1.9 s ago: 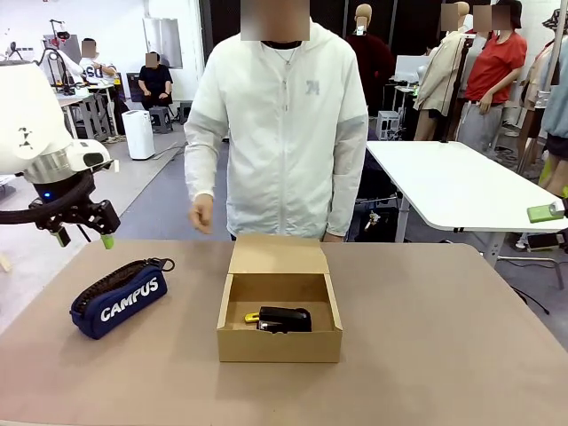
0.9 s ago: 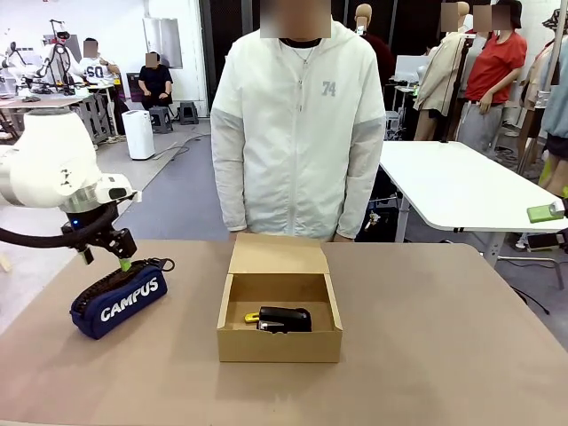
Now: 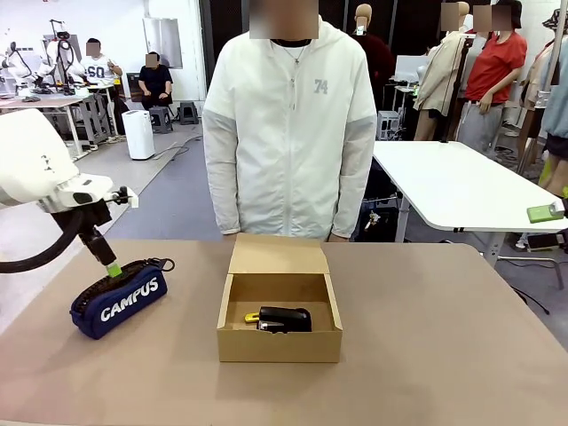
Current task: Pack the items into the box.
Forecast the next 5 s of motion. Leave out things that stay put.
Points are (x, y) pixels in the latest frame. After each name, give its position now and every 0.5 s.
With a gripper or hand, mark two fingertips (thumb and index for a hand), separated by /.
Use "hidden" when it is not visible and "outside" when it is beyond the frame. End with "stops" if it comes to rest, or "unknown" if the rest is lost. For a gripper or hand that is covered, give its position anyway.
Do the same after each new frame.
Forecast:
navy CAMPUS pencil case: (120, 298) (120, 298) (120, 298) (120, 299) (120, 300) (119, 301) (116, 301) (113, 298) (107, 270) (102, 231) (122, 237)
robot's left gripper: (115, 273)/(102, 258) (122, 270)/(106, 256) (123, 275)/(107, 260) (124, 298)/(110, 279) (126, 308)/(112, 290) (125, 311)/(115, 299) (122, 310)/(118, 306) (115, 307)/(114, 306) (110, 281)/(109, 280) (102, 232)/(101, 231) (112, 242)/(111, 241)

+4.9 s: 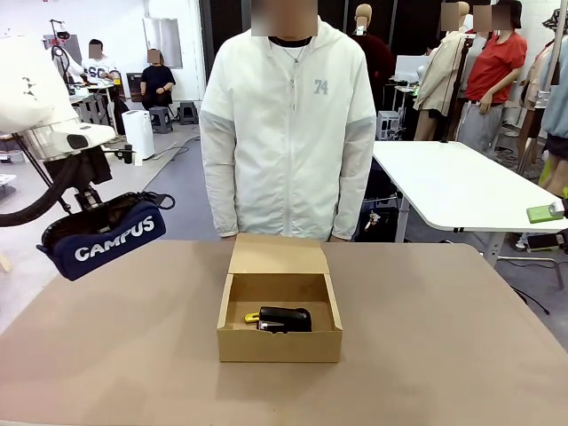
navy CAMPUS pencil case: (104, 233) (196, 251) (241, 263) (268, 276) (284, 295) (283, 304) (282, 314) (280, 320) stops
black stapler: (284, 320) (284, 320) (284, 320) (284, 320) (284, 320) hidden hidden hidden hidden (288, 304) (288, 304)
robot's left gripper: (108, 242)/(108, 241) (187, 252)/(187, 251) (257, 277)/(258, 276) (259, 277)/(260, 276) (281, 299)/(282, 298) (276, 313)/(276, 312) (279, 327)/(279, 326) (277, 332)/(278, 328) (277, 325)/(281, 311) (274, 308)/(277, 289) (250, 254)/(247, 236)

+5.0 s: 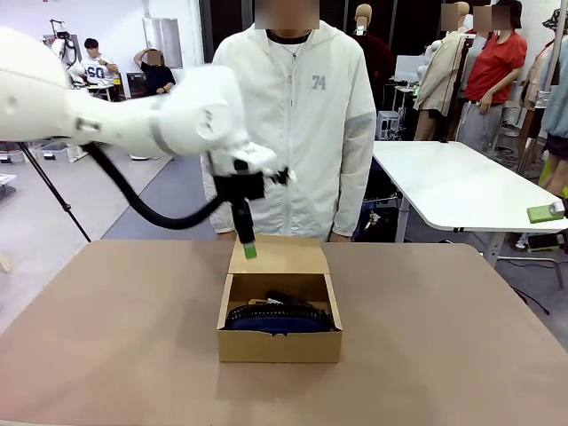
hand on the left: (235, 248)/(231, 258) (234, 247)/(229, 257) (231, 227)/(226, 236) (223, 134)/(217, 138) (215, 40)/(209, 39) (233, 68)/(222, 54) (256, 192)/(241, 199) (264, 243)/(248, 262) (266, 230)/(254, 247) (263, 214)/(255, 224) (254, 218)/(248, 225)
hand on the right: (329, 248)/(334, 258) (333, 247)/(337, 257) (336, 228)/(340, 237) (341, 136)/(346, 138) (346, 43)/(352, 39) (318, 60)/(333, 47) (290, 185)/(307, 193) (280, 239)/(296, 259) (278, 225)/(290, 243) (293, 214)/(300, 224) (310, 220)/(315, 227)
robot's left gripper: (250, 254)/(247, 236) (144, 216)/(128, 222) (54, 218)/(42, 249) (69, 225)/(52, 251) (67, 226)/(49, 251) (67, 226)/(49, 251) (67, 226)/(49, 251) (67, 226)/(49, 251) (135, 238)/(110, 262) (175, 253)/(153, 277) (171, 241)/(151, 267)
robot's right gripper: (528, 242)/(527, 217) (528, 243)/(527, 217) (528, 243)/(527, 217) (528, 243)/(527, 217) (528, 243)/(527, 217) (528, 243)/(527, 217) (528, 243)/(527, 217) (528, 243)/(527, 217) (454, 262)/(443, 242) (401, 282)/(386, 268) (390, 287)/(376, 270)

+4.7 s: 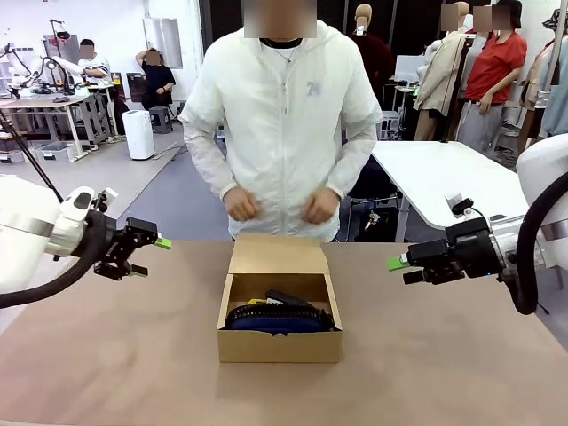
cardboard box with hinged lid: (280, 301) (280, 301) (280, 301) (280, 301) (280, 301) (280, 301) (280, 297) (280, 288) (280, 279) stops
hand on the left: (260, 209)/(253, 216) (250, 224)/(244, 231) (240, 238)/(235, 247) (233, 249)/(228, 259) stops
hand on the right: (304, 212)/(308, 219) (315, 225)/(319, 233) (326, 237)/(331, 246) (335, 248)/(340, 257) stops
robot's left gripper: (170, 246)/(148, 271) (177, 235)/(160, 263) (222, 252)/(210, 280) (223, 250)/(211, 279) (237, 247)/(231, 276) (245, 242)/(243, 272) (245, 229)/(247, 257) (244, 224)/(247, 251) (248, 231)/(249, 253) (249, 230)/(249, 252) (248, 223)/(252, 242)
robot's right gripper: (403, 280)/(388, 266) (376, 287)/(363, 267) (345, 276)/(338, 252) (347, 280)/(338, 256) (337, 276)/(328, 249) (317, 271)/(312, 243) (314, 260)/(313, 232) (318, 257)/(318, 232) (316, 256)/(316, 236) (316, 256)/(316, 236) (314, 249)/(315, 231)

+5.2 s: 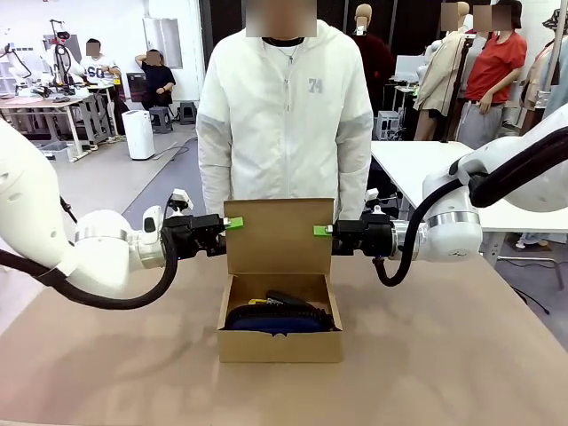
cardboard box with hinged lid: (280, 281) (280, 289) (280, 296) (280, 302) (280, 310) (280, 318) stops
robot's left gripper: (244, 223)/(249, 238) (239, 241)/(245, 245) (239, 250)/(246, 250) (237, 256)/(245, 252) (190, 267)/(206, 253) (196, 261)/(208, 242) (252, 297)/(259, 273) (254, 327)/(263, 302) (249, 308)/(256, 284) (203, 286)/(209, 265) (109, 272)/(115, 274)
robot's right gripper: (311, 245)/(314, 231) (316, 239)/(319, 243) (320, 251)/(322, 261) (320, 250)/(325, 261) (354, 252)/(366, 266) (347, 238)/(355, 256) (300, 274)/(306, 298) (299, 292)/(306, 318) (306, 285)/(312, 308) (361, 255)/(365, 259) (454, 277)/(462, 260)

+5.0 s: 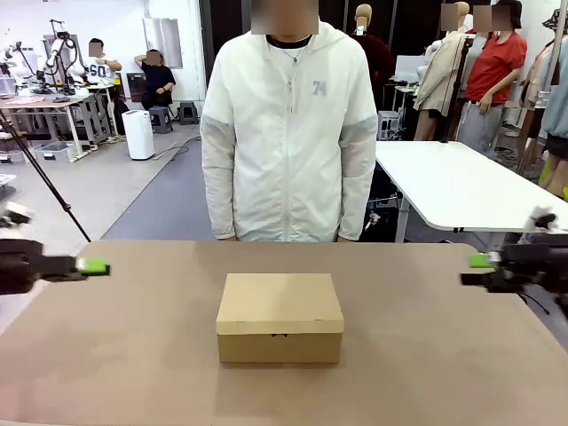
hand on the left: (235, 252)/(231, 262) (237, 252)/(232, 262) (244, 244)/(241, 253) (261, 222)/(260, 231) (267, 236)/(263, 249) (259, 303)/(243, 329) (255, 310)/(244, 329) (251, 314)/(242, 328) (247, 310)/(236, 324) (242, 260)/(237, 271) (237, 211)/(238, 217)
hand on the right: (336, 252)/(341, 262) (338, 253)/(342, 262) (334, 244)/(337, 254) (320, 223)/(319, 232) (313, 237)/(311, 250) (313, 303)/(318, 328) (316, 313)/(319, 328) (317, 317)/(322, 328) (317, 311)/(328, 328) (316, 266)/(322, 276) (315, 220)/(317, 225)
robot's left gripper: (109, 272)/(115, 274) (85, 242)/(91, 255) (89, 247)/(95, 258) stops
robot's right gripper: (454, 277)/(462, 260) (494, 294)/(502, 271) (492, 292)/(500, 269) (492, 292)/(500, 269) (495, 296)/(504, 270) stops

